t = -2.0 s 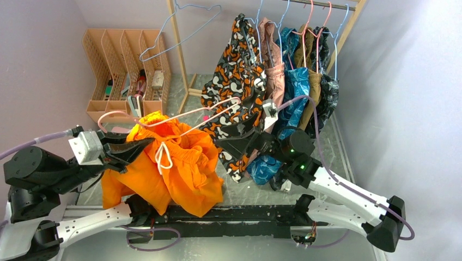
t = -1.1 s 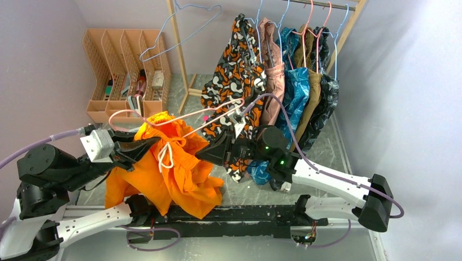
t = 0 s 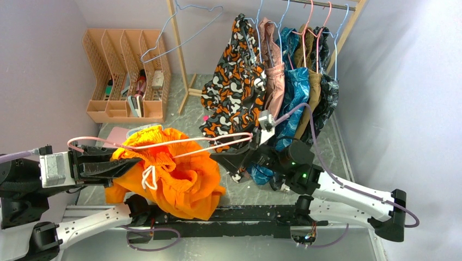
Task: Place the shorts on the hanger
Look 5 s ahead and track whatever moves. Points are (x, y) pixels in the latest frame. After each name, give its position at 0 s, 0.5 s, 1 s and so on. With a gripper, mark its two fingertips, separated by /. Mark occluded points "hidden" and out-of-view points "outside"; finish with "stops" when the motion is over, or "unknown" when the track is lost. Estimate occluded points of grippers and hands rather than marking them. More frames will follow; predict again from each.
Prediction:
orange shorts: (167, 173) (173, 176) (178, 176) (180, 179) (180, 179) (179, 178) (179, 177) (179, 178) (180, 178) (181, 179) (184, 178)
pink wire hanger: (157, 154) (153, 157) (163, 161) (169, 163) (172, 159) (175, 153) (177, 150) (181, 150) (183, 151) (187, 151) (190, 149)
robot's left gripper: (148, 150)/(149, 152) (145, 153)/(146, 155) (153, 158)/(153, 160) (159, 159)/(159, 161) (169, 153)/(169, 156) (171, 148)/(171, 150) (166, 144)/(166, 147) (175, 143)/(175, 145) (176, 145)/(176, 147) (182, 146)/(183, 148) (181, 146)/(181, 148)
robot's right gripper: (211, 154)/(217, 138) (217, 160)/(217, 160) (242, 127)/(242, 127) (234, 139)/(242, 134) (228, 162)/(229, 149) (217, 165)/(217, 152) (233, 162)/(233, 148) (216, 165)/(215, 151) (205, 161)/(204, 146) (196, 167)/(196, 147) (204, 145)/(204, 145)

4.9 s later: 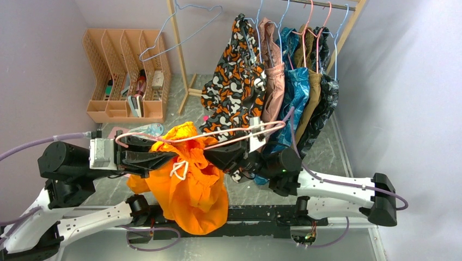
pink wire hanger: (191, 149) (186, 150) (181, 152) (171, 153) (172, 151) (171, 148) (172, 149) (172, 153) stops
robot's left gripper: (184, 146)/(185, 148) (174, 151)/(175, 152) (173, 156)/(174, 157) (164, 153)/(164, 155) (165, 149)/(165, 151) (164, 148)/(165, 150) (166, 148)/(167, 149) (163, 154)/(163, 155) (160, 158)/(161, 160) (158, 160)/(158, 161) (165, 160)/(165, 162)
robot's right gripper: (198, 148)/(199, 148) (217, 141)/(217, 141) (226, 143)/(226, 143) (228, 141)/(229, 141) (208, 159)/(212, 148) (196, 163)/(202, 149) (194, 149)/(196, 145) (217, 130)/(217, 130) (231, 122)/(231, 122) (232, 116)/(232, 116) (234, 107)/(234, 107)

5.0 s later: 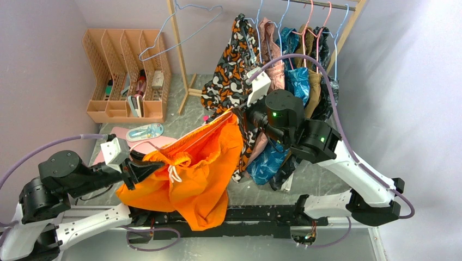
orange shorts: (187, 174) (185, 173) (183, 172) (179, 177) (168, 187) (168, 185) (168, 183) (168, 182) (168, 182) (172, 180) (176, 178)
pink wire hanger: (175, 154) (173, 155) (173, 157) (170, 157) (161, 154) (157, 152) (153, 149) (152, 149) (152, 149) (157, 152) (163, 155)
robot's left gripper: (165, 160)/(166, 162) (170, 161)/(170, 162) (165, 163)/(166, 165) (163, 159)/(163, 161) (148, 158)/(149, 160) (139, 153)/(140, 155) (144, 152)/(145, 153) (144, 151)/(145, 152) (144, 151)/(145, 152) (144, 153)/(144, 154) (151, 157)/(151, 159)
robot's right gripper: (235, 107)/(235, 107) (236, 102)/(236, 102) (231, 102)/(231, 102) (235, 101)/(235, 101) (254, 96)/(254, 96) (221, 140)/(227, 135) (191, 135)/(197, 131) (176, 148)/(183, 144) (178, 152)/(183, 148) (201, 128)/(201, 128) (226, 118)/(226, 118)

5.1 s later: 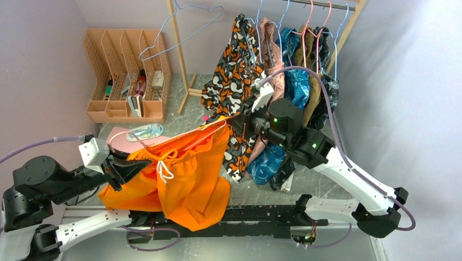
orange shorts: (176, 177) (180, 175) (185, 171) (187, 169) (188, 166) (188, 171) (189, 179) (188, 180) (187, 180) (187, 179) (185, 176)
pink wire hanger: (165, 154) (168, 153) (173, 151) (177, 147) (180, 144) (183, 146) (188, 152) (188, 153) (185, 151) (179, 147) (180, 141)
robot's left gripper: (151, 157)/(152, 159) (151, 155)/(152, 156) (157, 152)/(158, 153) (156, 145)/(157, 147) (160, 141)/(161, 142) (163, 145)/(164, 146) (180, 154)/(181, 155) (179, 154)/(180, 155) (180, 154)/(181, 155) (178, 153)/(179, 154) (167, 139)/(169, 139)
robot's right gripper: (230, 118)/(230, 118) (238, 116)/(238, 116) (240, 117)/(240, 117) (242, 115)/(242, 115) (242, 114)/(242, 114) (236, 128)/(236, 128) (237, 141)/(237, 141) (228, 148)/(241, 145) (216, 148)/(228, 147) (205, 156)/(212, 155) (204, 158)/(204, 158)

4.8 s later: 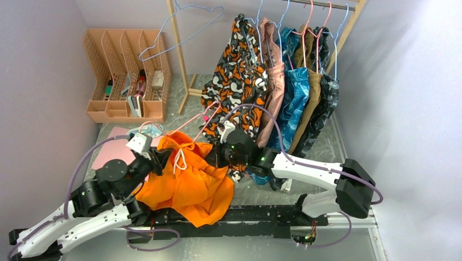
orange shorts: (186, 179) (184, 171) (189, 170) (185, 177) (189, 176) (195, 174) (199, 167) (200, 161) (201, 155) stops
pink wire hanger: (175, 144) (189, 135) (188, 139) (182, 151) (186, 155) (192, 154) (200, 148) (192, 140) (188, 134) (191, 130) (190, 129)
robot's left gripper: (171, 146)/(172, 146) (179, 132)/(180, 134) (176, 141)/(177, 143) (172, 154)/(173, 156) (174, 161)/(175, 162) (188, 168)/(188, 169) (192, 147)/(192, 148) (182, 139)/(183, 140) (178, 131)/(179, 132) (185, 129)/(187, 130) (185, 128)/(187, 129)
robot's right gripper: (204, 160)/(204, 160) (209, 154)/(209, 154) (241, 145)/(241, 145) (246, 145)/(246, 145) (255, 135)/(255, 135) (253, 128)/(253, 128) (233, 142)/(233, 142) (228, 158)/(235, 144) (222, 118)/(236, 107) (223, 117)/(239, 105) (221, 119)/(235, 108)

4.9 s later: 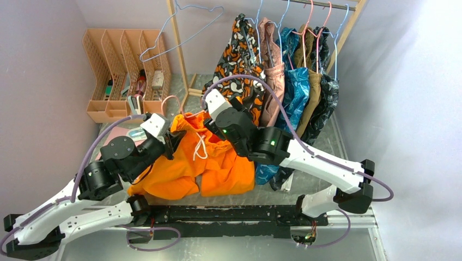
orange shorts: (201, 154) (201, 152) (205, 146) (201, 153) (200, 165) (201, 169) (205, 167) (209, 163) (209, 158) stops
pink wire hanger: (190, 129) (190, 128) (193, 128) (186, 138) (192, 155) (197, 158) (205, 153) (210, 147) (212, 141) stops
robot's left gripper: (185, 128)/(187, 129) (184, 128)/(185, 129) (187, 129)/(188, 130) (179, 140)/(180, 141) (181, 155)/(182, 156) (189, 155)/(189, 157) (168, 145)/(175, 161) (161, 141)/(170, 152) (159, 141)/(173, 150) (156, 134)/(174, 141) (174, 130)/(176, 131)
robot's right gripper: (220, 120)/(235, 108) (226, 107)/(226, 107) (212, 100)/(212, 100) (203, 125)/(220, 109) (191, 136)/(199, 112) (178, 140)/(178, 136) (194, 131)/(194, 131) (204, 124)/(204, 124) (209, 116)/(209, 116) (210, 111)/(210, 111) (209, 112)/(209, 112)

